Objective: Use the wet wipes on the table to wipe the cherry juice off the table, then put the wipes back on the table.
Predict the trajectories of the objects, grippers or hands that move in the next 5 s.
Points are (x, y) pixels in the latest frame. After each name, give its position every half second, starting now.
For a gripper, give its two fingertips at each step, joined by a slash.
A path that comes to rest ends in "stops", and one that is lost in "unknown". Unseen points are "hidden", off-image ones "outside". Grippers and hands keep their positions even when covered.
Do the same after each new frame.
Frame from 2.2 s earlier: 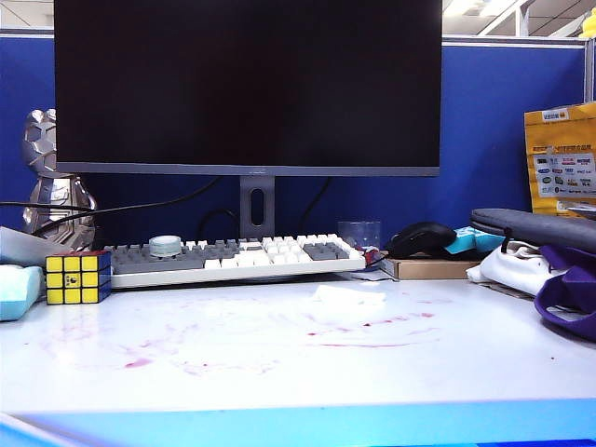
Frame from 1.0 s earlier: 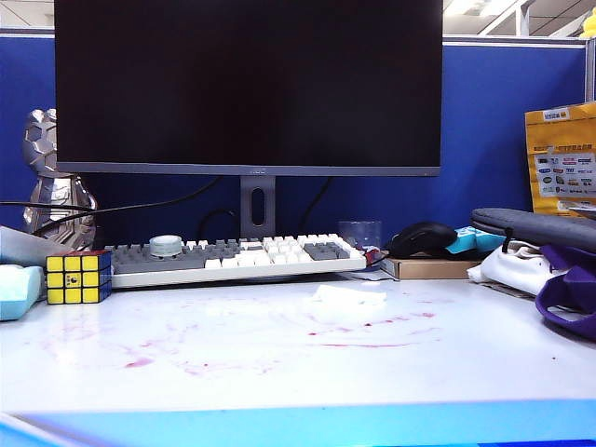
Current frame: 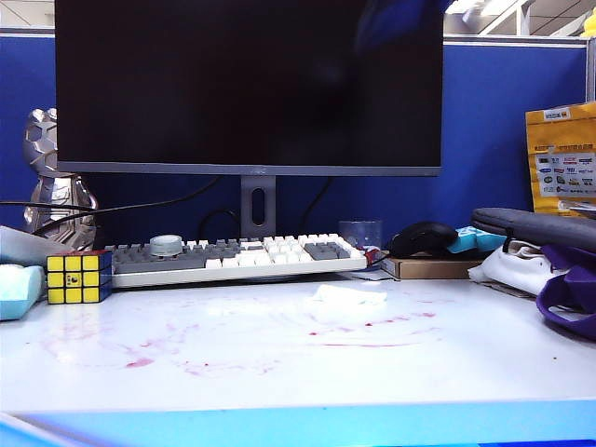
white wet wipe: (348, 296) (348, 296) (348, 296) (348, 296) (360, 296) (385, 295) (407, 296) (408, 294) (372, 290) (291, 292) (365, 284)
robot's right gripper: (358, 23)/(360, 25) (342, 216)/(344, 216) (335, 253)/(355, 254) (337, 288)/(363, 288) (359, 297)/(361, 296) (449, 291)/(452, 290) (395, 305)/(398, 305) (481, 306)/(484, 305) (398, 290)/(401, 289) (294, 295)/(297, 295) (374, 289)/(376, 288)

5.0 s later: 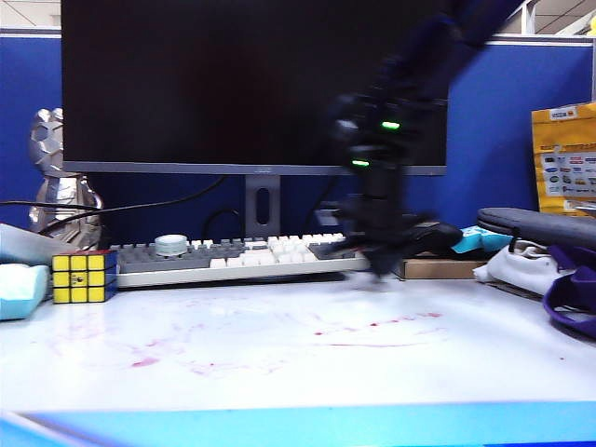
white wet wipe: (371, 283) (340, 285) (380, 284) (399, 288) (251, 310) (284, 310) (308, 311) (347, 315) (426, 307) (373, 317) (344, 324)
robot's right gripper: (381, 288)/(384, 287) (354, 286)/(357, 286) (410, 285)/(413, 284) (414, 292)/(417, 292) (252, 317)/(255, 317) (359, 318)/(362, 317) (300, 321)/(303, 321) (332, 334)/(335, 333) (462, 313)/(464, 312) (322, 330)/(326, 331) (345, 336)/(349, 335)

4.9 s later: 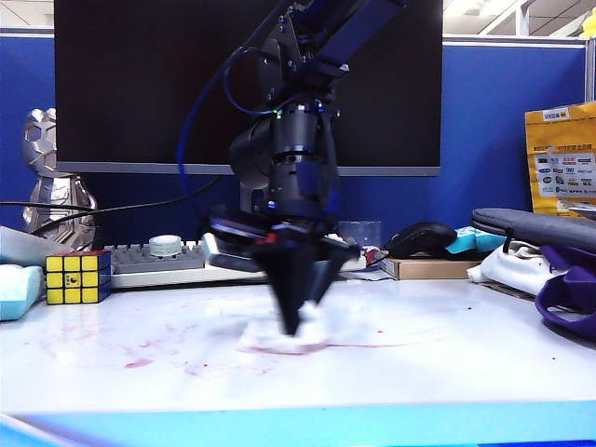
white wet wipe: (284, 335) (412, 307) (364, 305) (471, 298) (474, 294) (340, 298) (313, 170) (323, 51) (349, 61) (385, 179) (406, 282)
robot's right gripper: (290, 344)/(294, 344) (468, 312)/(471, 310) (367, 312)/(370, 313) (505, 306)/(508, 305) (456, 302)/(459, 302) (331, 302)/(333, 302) (309, 157)/(312, 157) (321, 31)/(324, 32) (341, 47)/(344, 48) (391, 193)/(395, 193) (409, 306)/(412, 306)

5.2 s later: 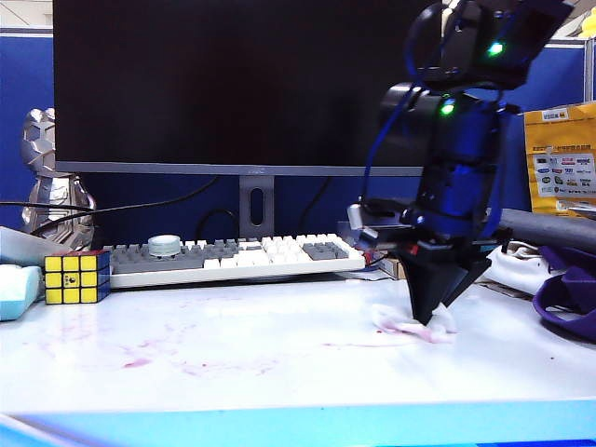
white wet wipe: (415, 324) (346, 341) (424, 330) (355, 355) (389, 335) (324, 338) (221, 364) (241, 372) (254, 342) (233, 362) (251, 379)
robot's right gripper: (417, 326)/(420, 326) (327, 347)/(330, 347) (441, 337)/(444, 336) (357, 356)/(361, 357) (424, 334)/(428, 334) (298, 330)/(302, 331) (283, 357)/(287, 356) (223, 378)/(228, 377) (246, 345)/(250, 343) (220, 367)/(225, 367) (257, 390)/(262, 389)

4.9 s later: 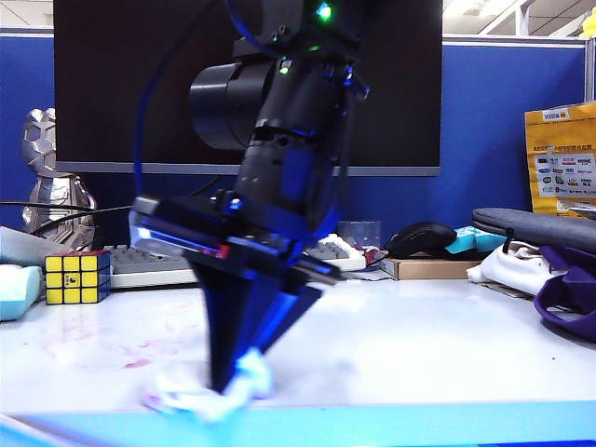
white wet wipe: (209, 389) (338, 351) (425, 314) (364, 324) (381, 315) (376, 316) stops
robot's right gripper: (210, 396)/(215, 395) (356, 342)/(359, 341) (441, 321)/(445, 320) (340, 339)/(344, 339) (378, 318)/(383, 317) (342, 231)/(357, 230) outside outside outside outside outside

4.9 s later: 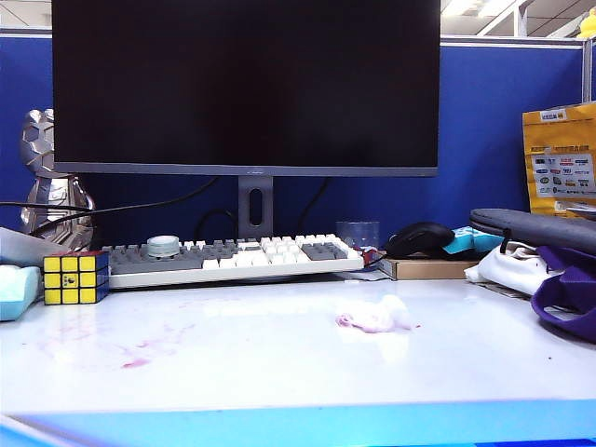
robot's left gripper: outside outside outside outside outside outside (235, 63)/(242, 54) (347, 222)/(357, 221) (343, 238)/(386, 242) (352, 281)/(379, 287) (350, 277)/(383, 281)

